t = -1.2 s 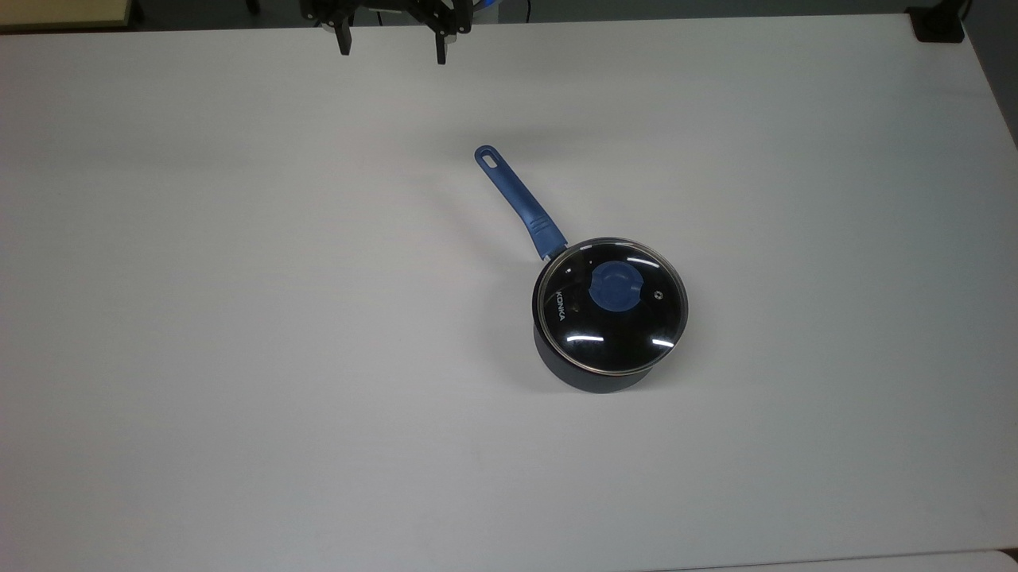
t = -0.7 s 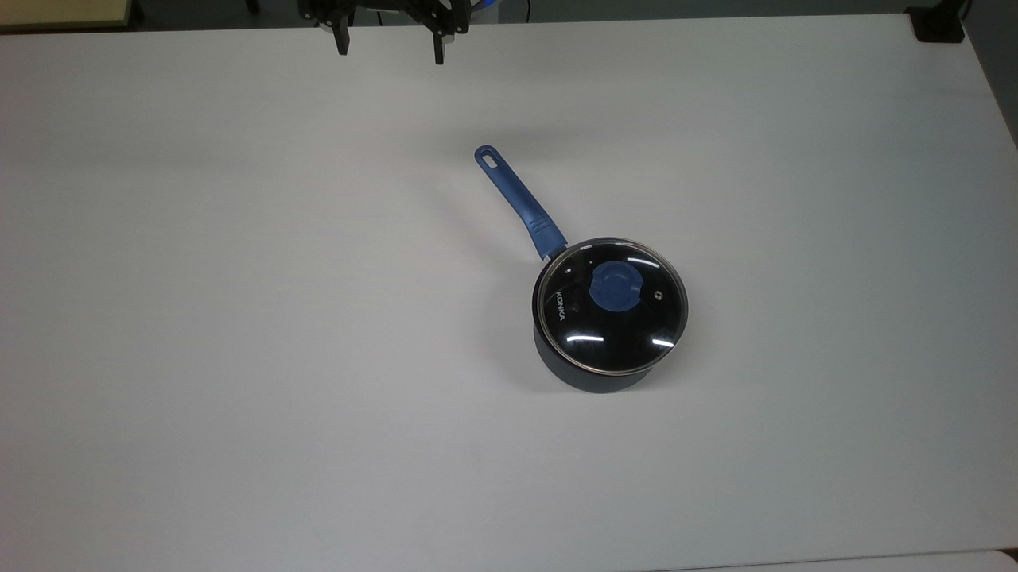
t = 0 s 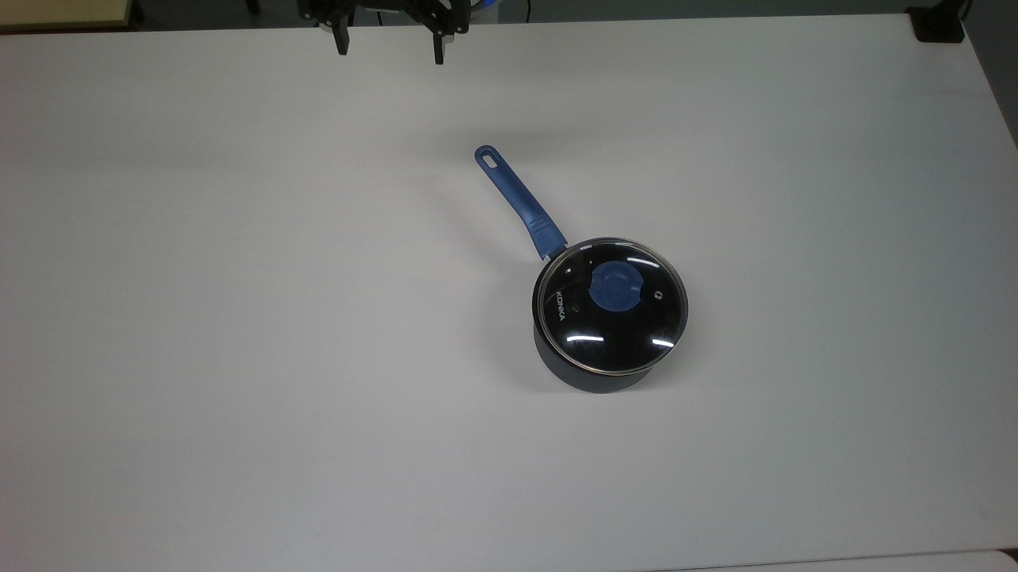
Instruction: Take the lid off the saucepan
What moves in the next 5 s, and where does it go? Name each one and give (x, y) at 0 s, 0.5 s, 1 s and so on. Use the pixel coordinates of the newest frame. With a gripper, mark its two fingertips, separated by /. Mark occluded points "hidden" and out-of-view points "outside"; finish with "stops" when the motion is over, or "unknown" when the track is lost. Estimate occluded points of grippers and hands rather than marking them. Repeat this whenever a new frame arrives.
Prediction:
glass lid with blue knob: (612, 304) (612, 304) (612, 304) (612, 304) (612, 304) (612, 304) (612, 306) (577, 301) (451, 286) (398, 287) (404, 295)
robot gripper: (344, 52)/(439, 62) (382, 90)/(481, 94) (510, 178)/(607, 178) (562, 233)/(650, 249) (572, 265)/(654, 284) (579, 282)/(651, 298) (586, 287)/(646, 300) (551, 275)/(609, 287) (422, 260)/(476, 277) (369, 266)/(419, 283) (374, 276)/(425, 293)

